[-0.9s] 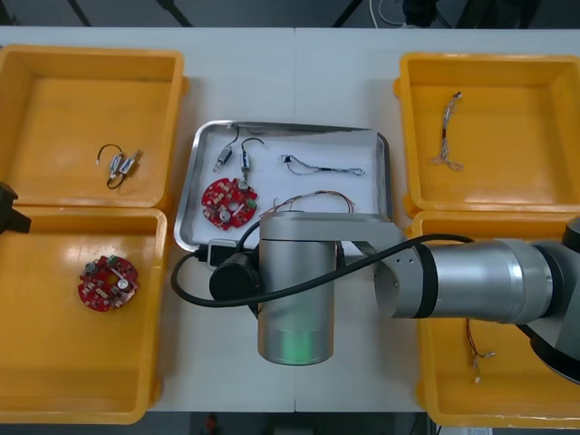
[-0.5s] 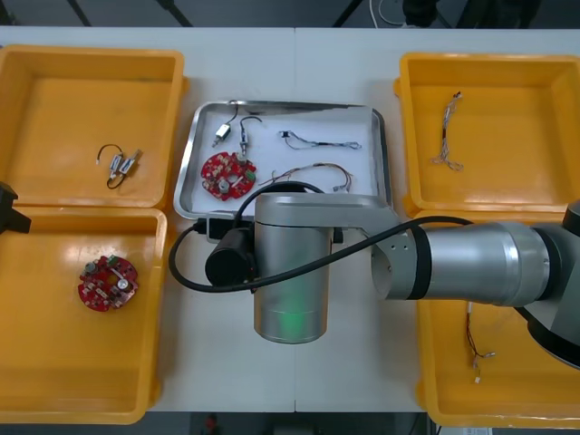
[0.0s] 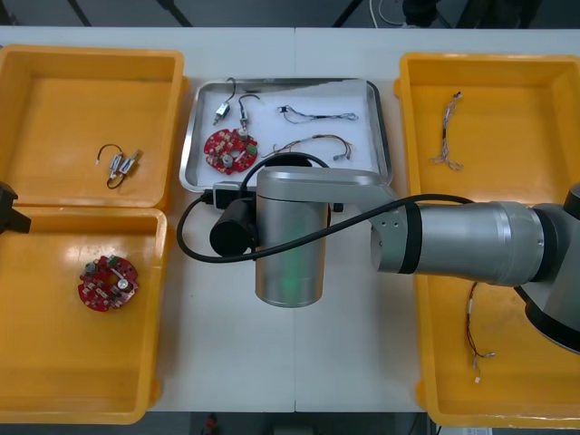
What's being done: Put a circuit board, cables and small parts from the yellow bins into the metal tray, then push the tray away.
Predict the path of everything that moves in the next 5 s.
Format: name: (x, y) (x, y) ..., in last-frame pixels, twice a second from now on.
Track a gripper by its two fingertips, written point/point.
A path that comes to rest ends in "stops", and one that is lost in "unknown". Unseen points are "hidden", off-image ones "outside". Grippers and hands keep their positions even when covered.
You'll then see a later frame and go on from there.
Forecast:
metal tray with parts: (285, 134) (290, 112) (290, 96) stops
right gripper: (282, 198)/(282, 188) (285, 172)/(285, 163) (285, 156)/(286, 147) (283, 156)/(284, 147) (283, 163)/(285, 154) (286, 168)/(289, 158) (322, 177)/(325, 166) (370, 190)/(369, 179) (462, 212)/(461, 200) (532, 253)/(533, 241) (542, 273)/(543, 261)

